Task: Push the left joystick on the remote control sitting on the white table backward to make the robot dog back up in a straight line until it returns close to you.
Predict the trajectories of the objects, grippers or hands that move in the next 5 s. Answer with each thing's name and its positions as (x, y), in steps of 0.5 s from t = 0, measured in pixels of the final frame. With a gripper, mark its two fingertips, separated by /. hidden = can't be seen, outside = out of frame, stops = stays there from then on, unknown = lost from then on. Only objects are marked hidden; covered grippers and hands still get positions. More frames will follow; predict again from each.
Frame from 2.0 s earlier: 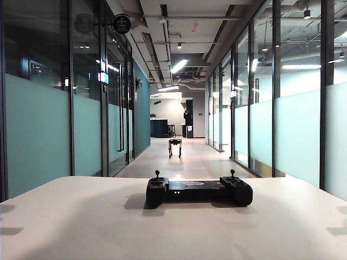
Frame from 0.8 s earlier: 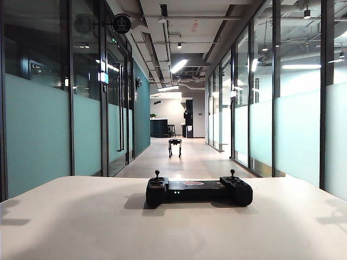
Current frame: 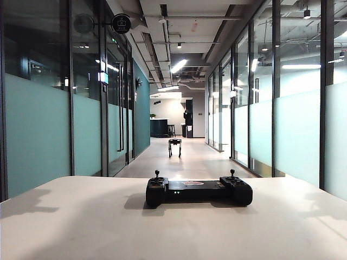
robot's left gripper: outside (24, 83)/(24, 83) (55, 106)/(55, 106) (66, 120)/(66, 120) (103, 130)/(103, 130) (118, 132)/(118, 132) (121, 133)/(121, 133) stops
robot's right gripper: outside (336, 77)/(336, 77) (313, 108)/(313, 108) (294, 130)/(294, 130) (281, 146)/(281, 146) (252, 161)/(272, 161) (236, 174)/(262, 174) (228, 185)/(253, 186) (224, 188)/(248, 188) (223, 191)/(246, 191) (222, 191)/(244, 191)

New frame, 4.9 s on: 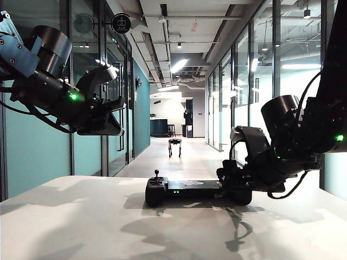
black remote control: (198, 192) (194, 193) (198, 191) (200, 190) (202, 189) (205, 188) stops
robot's left gripper: (123, 134)/(123, 134) (122, 134)/(122, 134) (122, 134)/(122, 134) (125, 138)/(125, 138) (140, 144)/(140, 144) (156, 156)/(156, 156) (161, 166)/(161, 166) (166, 165)/(166, 165) (167, 168)/(167, 168) (170, 173)/(170, 173) (171, 172)/(171, 172)
robot's right gripper: (222, 188)/(244, 188) (225, 192)/(242, 192) (225, 192)/(241, 192) (232, 191)/(249, 191) (233, 191)/(250, 190) (236, 189)/(254, 188) stops

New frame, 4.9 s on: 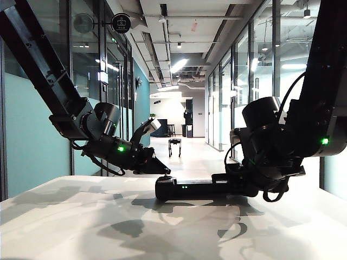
robot dog: (175, 147) (175, 147) (175, 147) (175, 147) (175, 147) (175, 147) (174, 147) (173, 148) (173, 150) (172, 151) (172, 154)
robot's left gripper: (171, 172)/(171, 172) (171, 172)/(171, 172) (171, 168)/(171, 168) (173, 165)/(173, 165) (176, 170)/(176, 170) (176, 171)/(176, 171) stops

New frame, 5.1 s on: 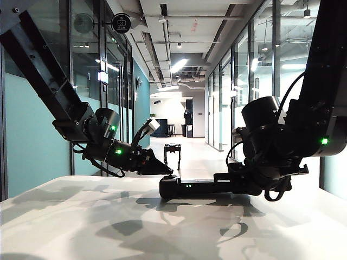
robot dog: (172, 154) (172, 157) (171, 159) (171, 162) (171, 165) (172, 169) (172, 173) (172, 178) (173, 175) stops
robot's left gripper: (174, 173)/(174, 173) (174, 173)/(174, 173) (174, 173)/(174, 173) (174, 173)/(174, 173) (174, 173)/(174, 173) (174, 173)/(174, 173) (174, 173)/(174, 173) (173, 173)/(173, 173) (154, 151)/(154, 151) (144, 111)/(144, 111) (136, 93)/(136, 93)
robot's right gripper: (241, 187)/(259, 185) (241, 187)/(259, 185) (241, 187)/(259, 185) (241, 187)/(259, 185) (241, 187)/(259, 185) (241, 187)/(259, 185) (241, 187)/(259, 185) (241, 187)/(259, 185) (241, 187)/(259, 185) (238, 186)/(260, 184) (244, 174)/(267, 172)

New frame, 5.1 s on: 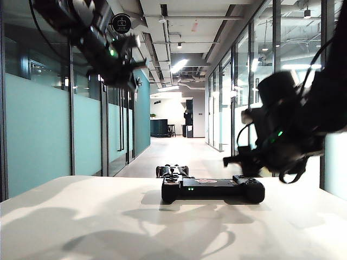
robot's left gripper: (136, 91)/(136, 91) (131, 59)/(131, 59) (125, 42)/(125, 42) (107, 66)/(107, 66) (35, 26)/(35, 26) outside outside stops
robot's right gripper: (247, 172)/(268, 170) (272, 147)/(273, 147) (283, 127)/(283, 127) (282, 127)/(283, 127) (292, 100)/(292, 100) (296, 96)/(297, 96) (297, 92)/(298, 92) (307, 94)/(307, 94) outside outside outside

